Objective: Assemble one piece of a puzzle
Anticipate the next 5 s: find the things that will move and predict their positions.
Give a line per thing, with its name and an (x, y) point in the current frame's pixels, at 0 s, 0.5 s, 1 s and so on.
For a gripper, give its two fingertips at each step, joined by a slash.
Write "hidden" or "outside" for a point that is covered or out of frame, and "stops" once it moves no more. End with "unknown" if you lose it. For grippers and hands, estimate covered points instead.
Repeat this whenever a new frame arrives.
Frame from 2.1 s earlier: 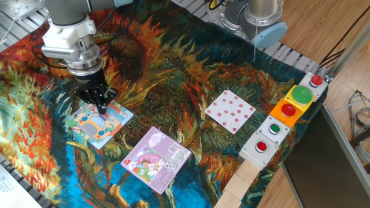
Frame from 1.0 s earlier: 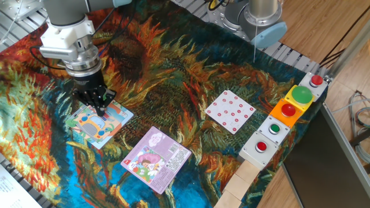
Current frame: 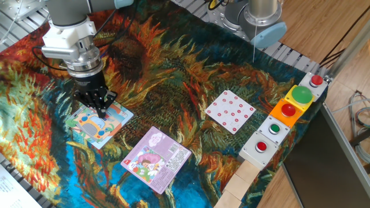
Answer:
gripper: (104, 117)/(103, 117) (104, 115)/(103, 115) (104, 113)/(104, 113) (105, 111)/(104, 111) (105, 110)/(105, 110) (105, 110)/(105, 110) (104, 110)/(104, 110) (103, 109)/(102, 109) (101, 109)/(101, 109) (98, 112)/(97, 112) (96, 112)/(96, 112)

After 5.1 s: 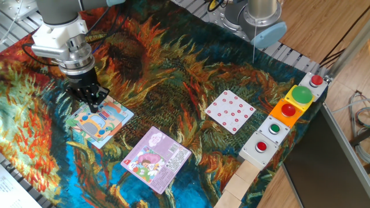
gripper: (96, 112)/(96, 111) (96, 112)/(95, 111) (96, 112)/(96, 112) (95, 117)/(95, 117) (94, 119)/(93, 119) (94, 119)/(93, 119) (94, 117)/(93, 117) stops

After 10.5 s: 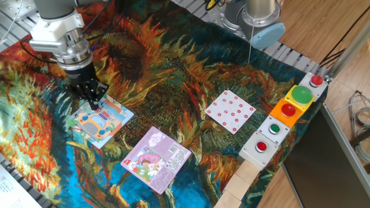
gripper: (97, 109)/(96, 109) (94, 104)/(93, 104) (90, 101)/(90, 101) (90, 100)/(90, 100) (91, 100)/(91, 100) (92, 100)/(92, 100) (93, 101)/(93, 101) (94, 101)/(93, 101) stops

